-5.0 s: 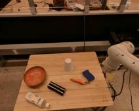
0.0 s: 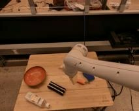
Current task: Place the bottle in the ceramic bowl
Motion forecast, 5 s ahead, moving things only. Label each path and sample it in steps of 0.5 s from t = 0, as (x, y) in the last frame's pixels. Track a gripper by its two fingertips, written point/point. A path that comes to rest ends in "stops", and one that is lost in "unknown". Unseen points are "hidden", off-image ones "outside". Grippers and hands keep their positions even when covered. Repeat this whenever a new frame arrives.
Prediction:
robot's right gripper: (73, 82)/(60, 69) (70, 83)/(56, 72) (67, 85)/(52, 75) (64, 86)/(49, 77) (60, 87)/(44, 80) (56, 89)/(40, 84) (54, 91)/(37, 88) (52, 93)/(34, 91) (50, 94)/(33, 92) (49, 94)/(32, 92) (48, 94)/(32, 93)

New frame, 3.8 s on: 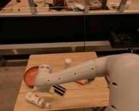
robot's right gripper: (50, 93)/(33, 91) (49, 94)/(32, 92) (48, 95)/(32, 93) (47, 93)/(30, 96) (41, 92)/(26, 105) (41, 94)/(26, 108) (43, 95)/(27, 107) (39, 96)/(31, 102) (37, 93)/(35, 94) (37, 91)/(34, 93) (39, 87)/(27, 96)

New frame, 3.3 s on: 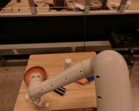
robot's right gripper: (41, 95)/(29, 104) (37, 95)/(34, 98) (38, 90)/(36, 92) (39, 89)/(31, 94) (39, 87)/(24, 98) (39, 90)/(23, 102) (39, 95)/(24, 108) (40, 97)/(25, 110) (40, 97)/(28, 107) (37, 100)/(33, 103) (36, 102)/(35, 103)

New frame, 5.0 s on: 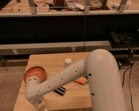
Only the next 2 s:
clear plastic bottle with white label: (38, 101) (45, 99) (47, 91) (51, 85) (55, 81)
robot's right gripper: (36, 102)/(35, 103) (40, 99)/(39, 100) (44, 91)/(43, 91) (47, 82)/(46, 82) (52, 79)/(51, 79)

